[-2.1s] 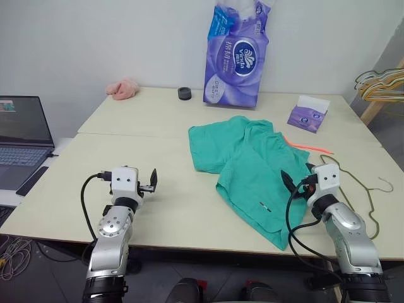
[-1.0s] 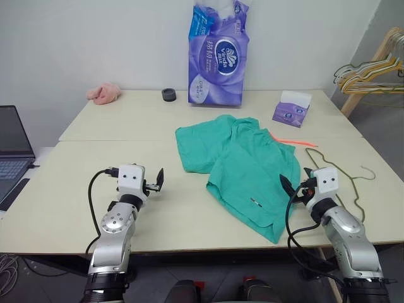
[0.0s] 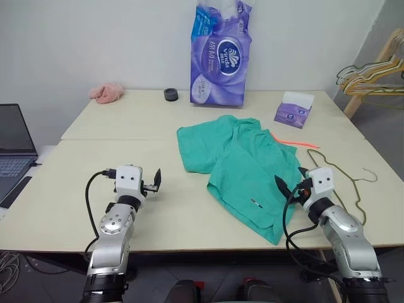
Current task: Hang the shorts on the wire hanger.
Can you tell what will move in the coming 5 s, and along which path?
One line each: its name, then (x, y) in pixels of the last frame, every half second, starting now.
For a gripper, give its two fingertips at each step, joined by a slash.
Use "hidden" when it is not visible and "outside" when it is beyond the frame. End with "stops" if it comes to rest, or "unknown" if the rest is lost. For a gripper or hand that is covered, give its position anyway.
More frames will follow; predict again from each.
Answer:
green shorts: (245, 169) (241, 168) (236, 167) (231, 165) (225, 163) (205, 159) (197, 161) (193, 158) (190, 156) (194, 159) (201, 185)
olive green wire hanger: (343, 182) (338, 179) (332, 175) (327, 173) (321, 171) (314, 167) (326, 172) (323, 171) stops
left gripper: (130, 165)/(160, 169) (175, 176)/(195, 190) (230, 189)/(240, 218) (248, 202)/(253, 223) (257, 214)/(259, 224) (202, 198)/(203, 201) (157, 192)/(157, 196) (151, 180)/(152, 184) (147, 175)/(147, 180) (144, 180)/(144, 185) (150, 230)/(151, 235)
right gripper: (275, 175)/(298, 167) (279, 202)/(298, 187) (284, 236)/(298, 212) (296, 244)/(309, 218) (294, 240)/(308, 216) (277, 230)/(291, 205) (253, 194)/(263, 170) (241, 179)/(242, 155) (236, 173)/(236, 170) (246, 185)/(247, 183) (266, 213)/(267, 211)

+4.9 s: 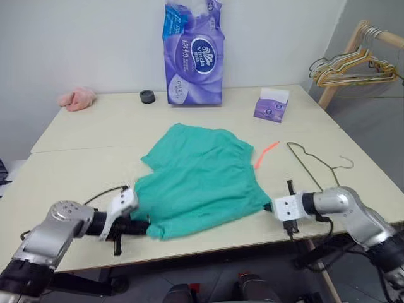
green shorts: (199, 181) (208, 205) (207, 207) (205, 208) (203, 208) (200, 210) stops
olive green wire hanger: (323, 171) (324, 172) (323, 172) (322, 171) (320, 170) (314, 168) (308, 169) (319, 165) (287, 149) (244, 149) (222, 149)
left gripper: (150, 224)/(150, 229) (154, 253)/(153, 259) (173, 227)/(175, 237) (197, 194)/(202, 210) (222, 160)/(230, 182) (224, 171)/(231, 195) (226, 172)/(232, 197) (206, 150)/(219, 169) (193, 144)/(206, 161) (191, 156)/(200, 175) (196, 168)/(201, 182)
right gripper: (263, 207)/(264, 205) (278, 239)/(278, 235) (293, 221)/(298, 215) (310, 197)/(321, 188) (328, 173)/(344, 161) (320, 176)/(337, 161) (318, 179)/(326, 173) (331, 168)/(335, 164) (305, 147)/(307, 144) (268, 143)/(268, 140) (248, 141)/(248, 139)

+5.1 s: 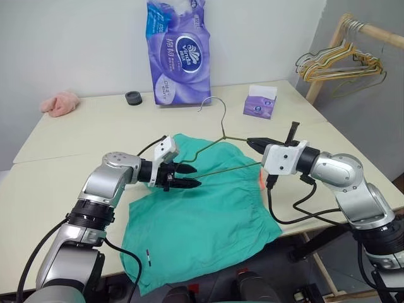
olive green wire hanger: (221, 149) (221, 151) (223, 157) (224, 166) (226, 174) (227, 179) (232, 165) (312, 184) (313, 214) (306, 220) (298, 218)
left gripper: (198, 170)/(202, 183) (200, 181)/(202, 186) (200, 184)/(201, 189) (197, 188)/(199, 192) (195, 191)/(197, 196) (194, 193)/(196, 196) (200, 160)/(204, 182) (183, 157)/(191, 174) (200, 172)/(204, 191) (203, 177)/(207, 196) (203, 177)/(207, 197)
right gripper: (247, 141)/(247, 139) (244, 153)/(245, 141) (245, 169)/(247, 152) (250, 183)/(252, 168) (254, 197)/(256, 185) (254, 199)/(255, 196) (258, 193)/(258, 190) (322, 227)/(323, 224) (322, 263)/(322, 261) (313, 269)/(313, 267) (303, 266)/(303, 264)

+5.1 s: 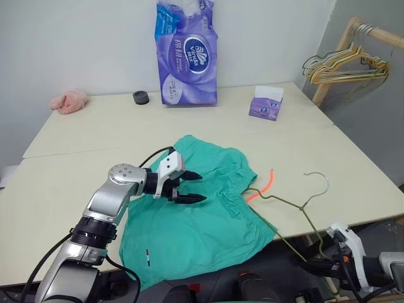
green shorts: (195, 210) (194, 209) (194, 209) (194, 209) (194, 210) (199, 205) (201, 204) (198, 204) (195, 203) (193, 201) (190, 202)
olive green wire hanger: (295, 218) (288, 198) (284, 193) (283, 194) (281, 193) (281, 168) (271, 170) (256, 172) (245, 158) (240, 149) (235, 146)
left gripper: (203, 177)/(207, 198) (203, 174)/(207, 194) (196, 166)/(203, 183) (195, 162)/(203, 179) (198, 161)/(205, 179) (194, 144)/(204, 160) (187, 131)/(200, 145) (182, 129)/(195, 142) (173, 120)/(188, 136) (174, 115)/(183, 138) (184, 123)/(185, 150)
right gripper: (300, 266)/(300, 263) (294, 242)/(295, 240) (292, 235)/(293, 233) (287, 235)/(288, 232) (278, 231)/(279, 228) (276, 203)/(277, 201) (273, 207)/(273, 204) (264, 207)/(265, 205) (258, 186)/(259, 183) (256, 172)/(257, 170) (253, 168)/(255, 165)

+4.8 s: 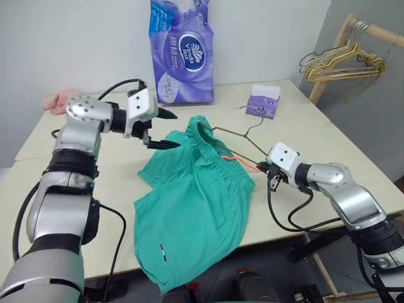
green shorts: (191, 201) (188, 203) (186, 205) (187, 206) (186, 206) (184, 205) (184, 205) (184, 205) (199, 202) (208, 202) (209, 201)
olive green wire hanger: (239, 145) (230, 148) (226, 152) (228, 154) (227, 149) (221, 145) (218, 145) (218, 144) (220, 144) (221, 147) (223, 140)
left gripper: (178, 117)/(181, 145) (191, 130)/(189, 156) (198, 141)/(197, 157) (200, 156)/(200, 161) (199, 155)/(199, 158) (193, 155)/(193, 157) (191, 155)/(192, 158) (191, 155)/(192, 157) (190, 158)/(191, 160) (189, 161)/(190, 164) (191, 158)/(192, 160)
right gripper: (256, 167)/(257, 164) (251, 169)/(252, 166) (249, 170)/(251, 167) (251, 175)/(253, 166) (277, 180)/(286, 164) (248, 195)/(261, 186) (230, 192)/(242, 186) (237, 190)/(239, 187) (257, 177)/(258, 175) (266, 177)/(267, 175) (269, 179)/(270, 177)

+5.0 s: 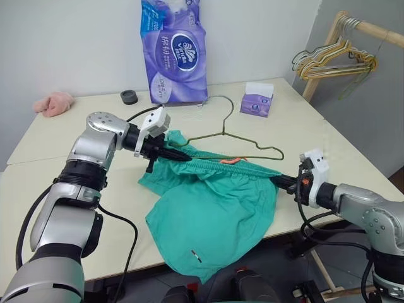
green shorts: (209, 201) (210, 202) (211, 202) (206, 202) (184, 203) (188, 199) (190, 197) (189, 198) stops
olive green wire hanger: (223, 140) (222, 152) (218, 158) (208, 157) (180, 148) (193, 133) (193, 110) (193, 110) (193, 115) stops
left gripper: (191, 158)/(192, 160) (189, 163)/(190, 165) (187, 162)/(188, 164) (180, 162)/(181, 164) (154, 157)/(154, 160) (168, 149)/(168, 151) (172, 137)/(172, 140) (172, 139)/(172, 141) (172, 143)/(171, 146) stops
right gripper: (269, 179)/(270, 177) (271, 180)/(273, 178) (274, 183)/(275, 181) (292, 184)/(293, 182) (326, 184)/(330, 181) (267, 181)/(276, 173) (233, 170)/(237, 167) (218, 167)/(223, 164) (217, 175)/(221, 172) (207, 175)/(212, 172) (213, 168)/(217, 166)

